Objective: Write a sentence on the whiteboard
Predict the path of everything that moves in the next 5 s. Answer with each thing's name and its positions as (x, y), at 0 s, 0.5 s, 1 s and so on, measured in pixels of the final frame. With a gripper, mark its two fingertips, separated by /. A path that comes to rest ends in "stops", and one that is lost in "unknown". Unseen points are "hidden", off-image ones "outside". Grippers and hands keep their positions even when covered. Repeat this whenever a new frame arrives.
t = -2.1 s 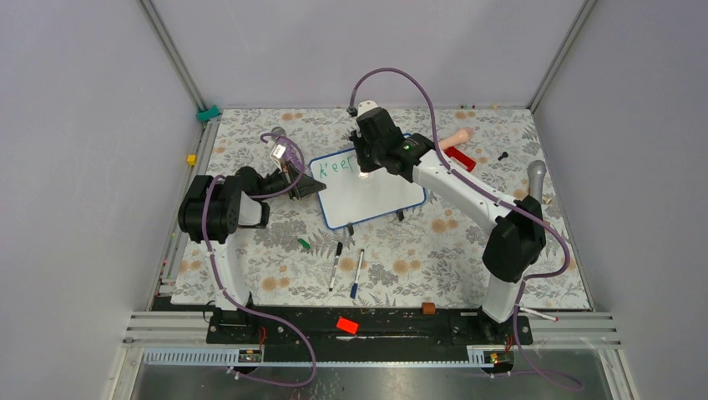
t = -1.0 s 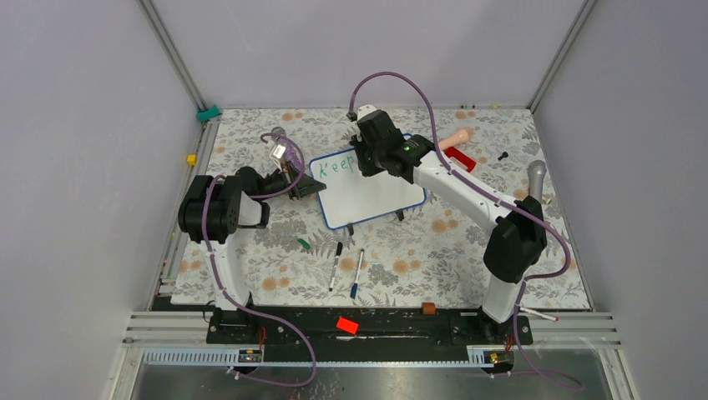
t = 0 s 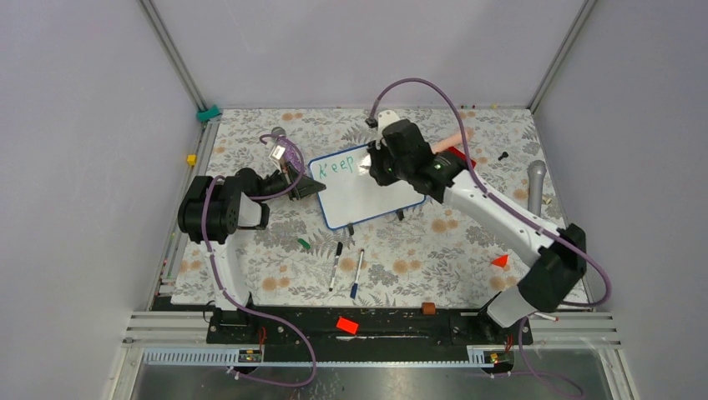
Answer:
green-ink marker: (375, 170) (398, 190) (402, 201) (395, 195) (393, 190) (392, 188) (394, 188) (396, 189) (399, 191) (397, 189) (394, 187)
robot's right gripper: (372, 172)/(374, 171) (398, 193)/(401, 192) (402, 205)/(405, 204) (392, 197)/(394, 197) (389, 192)/(391, 191) (390, 190)/(393, 190) (393, 192)/(395, 191) (396, 192)/(398, 192) (399, 194)/(401, 193) (400, 194)/(402, 193) (394, 192)/(396, 191)

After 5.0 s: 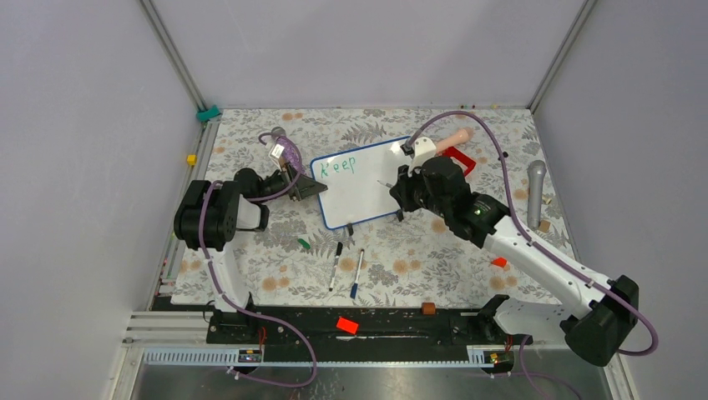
blue-framed whiteboard: (370, 183) (370, 183) (371, 184) (376, 188) (381, 193) stops
green-ink marker: (394, 187) (391, 179) (392, 177) (397, 177) (405, 181) (411, 187) (413, 189) stops
robot's left gripper: (325, 184)/(326, 185) (328, 183)/(329, 185) (332, 186)/(333, 188) (341, 185)/(341, 185) (343, 188)/(343, 189) (337, 189)/(338, 193) (336, 188)/(337, 191) stops
robot's right gripper: (392, 190)/(394, 189) (389, 179)/(391, 178) (389, 179)/(391, 178) (394, 178)/(396, 177) (403, 186)/(405, 185) (409, 191)/(411, 190) (411, 191)/(413, 190) (412, 193)/(414, 192) (412, 193)/(415, 192) (411, 194)/(413, 193) (417, 191)/(419, 191)

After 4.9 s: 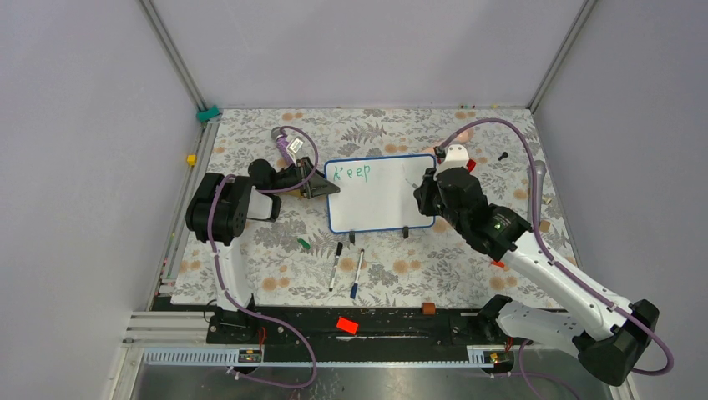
green-ink marker: (419, 189) (406, 191) stops
robot's right gripper: (416, 191)/(419, 191) (403, 192)/(406, 192) stops

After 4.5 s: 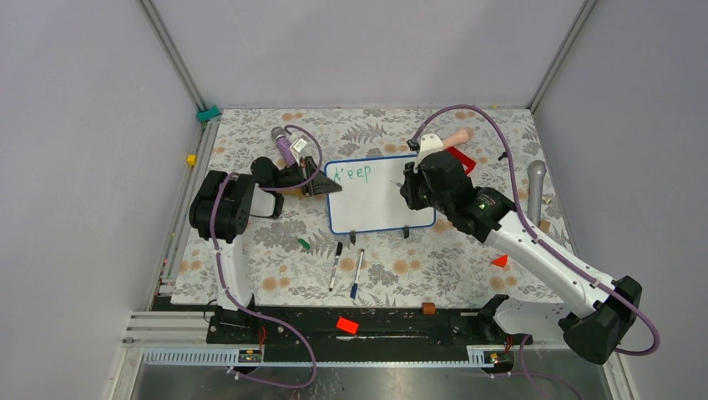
robot's right gripper: (403, 190)/(405, 189) (403, 190)/(405, 189) (403, 191)/(406, 190) (397, 190)/(400, 190) (395, 185)/(397, 184) (394, 184)/(397, 184) stops

